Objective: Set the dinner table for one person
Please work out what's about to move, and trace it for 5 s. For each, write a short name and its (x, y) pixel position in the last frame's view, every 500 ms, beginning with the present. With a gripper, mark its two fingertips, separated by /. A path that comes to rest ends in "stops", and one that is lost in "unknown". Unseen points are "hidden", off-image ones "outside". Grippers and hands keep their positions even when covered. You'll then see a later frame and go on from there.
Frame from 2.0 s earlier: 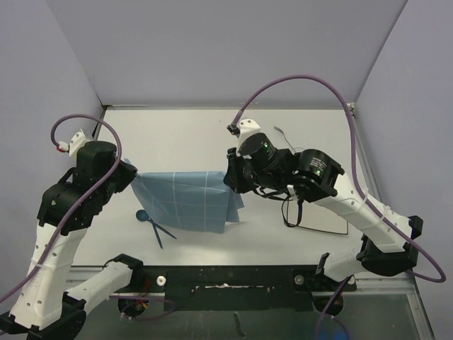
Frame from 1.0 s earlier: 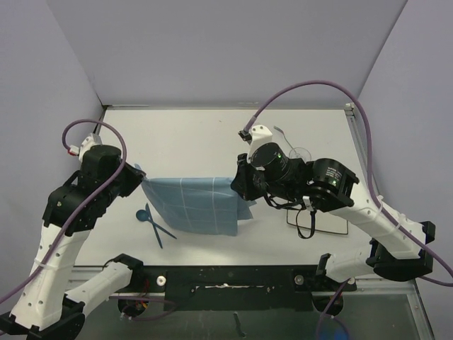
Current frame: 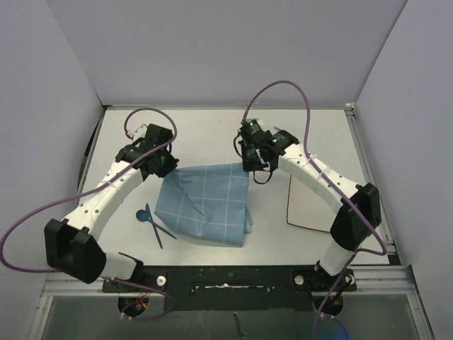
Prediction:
blue checked cloth: (205, 203) (202, 157) (202, 166) (194, 163) (193, 191) (199, 193) (198, 204) (195, 216) (202, 206) (208, 201) (205, 190)
robot's left gripper: (172, 168)/(173, 167) (166, 118)/(167, 117) (157, 135)/(158, 134) (147, 137)/(148, 136) (150, 160)/(151, 159) (149, 162)/(150, 161) (136, 180)/(137, 179) (146, 185)/(147, 184) (166, 163)/(167, 162) (176, 162)/(178, 162) (169, 148)/(171, 147)
robot's right gripper: (246, 168)/(248, 168) (245, 129)/(248, 129) (246, 135)/(249, 135) (247, 135)/(249, 134) (241, 163)/(244, 163) (242, 171)/(245, 170) (234, 192)/(236, 191) (238, 193)/(241, 193) (245, 162)/(247, 161) (246, 158)/(247, 158) (236, 145)/(238, 145)

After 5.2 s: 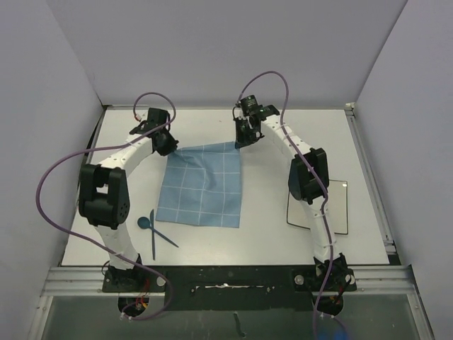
blue checked cloth: (202, 186) (205, 189) (205, 190) (205, 190) (205, 190) (205, 188) (184, 172) (161, 153) (188, 166) (220, 191) (213, 186)
robot's left gripper: (172, 150)/(173, 149) (150, 163)/(167, 152) (140, 153)/(159, 142) (147, 188)/(165, 176) (155, 173)/(168, 161) (169, 169)/(170, 168) (171, 140)/(172, 139) (145, 104)/(146, 103) (204, 127)/(206, 126) (226, 154)/(227, 154) (214, 153)/(215, 153)
robot's right gripper: (238, 147)/(239, 147) (261, 154)/(271, 155) (245, 157)/(255, 157) (220, 165)/(230, 163) (205, 191)/(215, 187) (209, 189)/(218, 186) (205, 194)/(215, 190) (207, 193)/(216, 189) (219, 189)/(229, 186) (237, 175)/(248, 173) (219, 181)/(233, 177)

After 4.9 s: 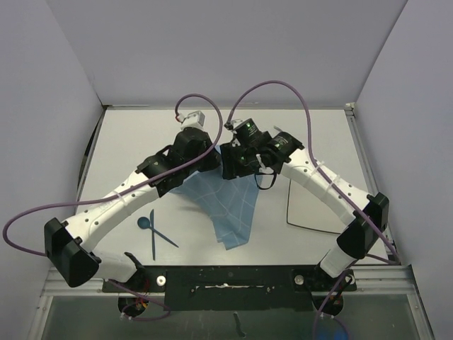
blue checked cloth: (222, 194) (194, 165) (184, 182) (193, 186) (208, 199) (217, 200) (221, 203) (224, 207) stops
robot's left gripper: (220, 156)/(221, 156) (195, 127)/(197, 127) (186, 121)/(188, 121) (197, 139)/(199, 138) (231, 161)/(232, 161) (255, 191)/(256, 191) (268, 205)/(270, 205) (265, 214)/(284, 226) (194, 185)/(219, 188) (179, 210)/(202, 209) (180, 206)/(199, 198)
robot's right gripper: (224, 177)/(236, 174) (227, 191)/(241, 187) (227, 195)/(241, 192) (229, 195)/(243, 191) (234, 176)/(249, 172) (252, 167)/(268, 164) (269, 165)/(285, 161) (250, 159)/(266, 156) (231, 176)/(246, 172) (223, 185)/(237, 180) (223, 184)/(238, 179)

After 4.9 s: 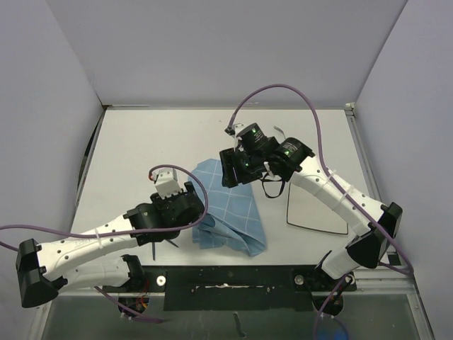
blue checked cloth: (226, 208) (226, 208) (226, 208) (226, 208) (224, 208) (221, 207) (219, 207) (217, 207) (212, 207) (205, 206) (203, 202)
robot's left gripper: (178, 206)/(198, 199) (185, 210)/(201, 197) (179, 208)/(193, 194) (181, 202)/(191, 192) (186, 197)/(187, 196) (179, 191)/(180, 190) (179, 192)/(180, 191) (176, 191)/(177, 190) (168, 198)/(169, 197) (158, 193)/(159, 192) (156, 193)/(157, 192)
robot's right gripper: (223, 184)/(238, 179) (221, 180)/(236, 175) (221, 180)/(236, 175) (220, 182)/(235, 176) (226, 190)/(241, 184) (231, 236)/(244, 225) (215, 249)/(225, 237) (210, 247)/(219, 233) (203, 245)/(210, 233) (210, 247)/(220, 235) (221, 239)/(222, 237)

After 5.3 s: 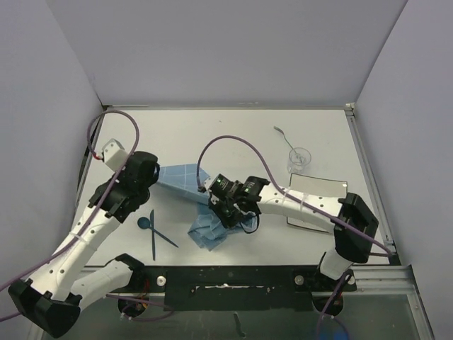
blue checked cloth: (201, 200) (206, 182) (200, 193) (191, 194) (181, 194) (170, 198) (192, 198) (207, 196) (213, 199) (225, 211) (229, 214)
robot's left gripper: (144, 172)/(146, 171) (116, 139)/(118, 138) (114, 141)/(116, 140) (122, 141)/(123, 140) (120, 133)/(122, 132) (94, 138)/(96, 137) (154, 137)/(156, 136) (157, 149)/(179, 141) (172, 173)/(196, 168) (187, 183)/(211, 180) (182, 186)/(207, 183)
robot's right gripper: (226, 225)/(227, 223) (269, 184)/(271, 182) (270, 193)/(272, 192) (249, 207)/(251, 205) (231, 195)/(232, 193) (221, 209)/(223, 207) (225, 208)/(226, 206) (227, 205)/(229, 203) (224, 208)/(225, 206) (229, 242)/(240, 219) (227, 233)/(242, 213)

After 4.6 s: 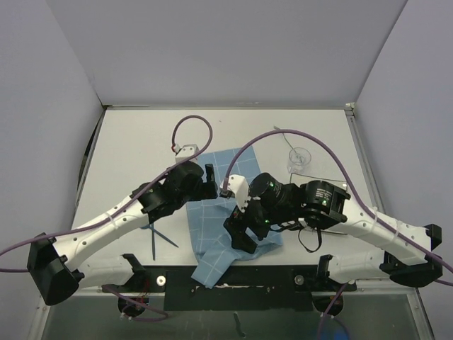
blue checked cloth: (229, 214) (229, 214) (229, 214) (229, 214) (229, 214) (229, 213) (228, 210) (227, 209) (227, 209) (227, 208) (224, 199)
robot's left gripper: (191, 187)/(216, 186) (177, 181)/(201, 175) (177, 169)/(197, 160) (191, 169)/(195, 167) (202, 176)/(203, 176) (211, 175)/(212, 175) (206, 158)/(206, 158) (187, 158)/(188, 157) (191, 183)/(192, 182) (192, 190)/(193, 189) (192, 180)/(193, 180)
robot's right gripper: (232, 245)/(244, 221) (225, 212)/(243, 197) (227, 162)/(243, 157) (246, 153)/(248, 153) (236, 180)/(237, 180) (229, 172)/(230, 172) (234, 155)/(235, 155) (244, 154)/(246, 154) (237, 183)/(238, 182) (234, 175)/(236, 175) (234, 163)/(235, 163)

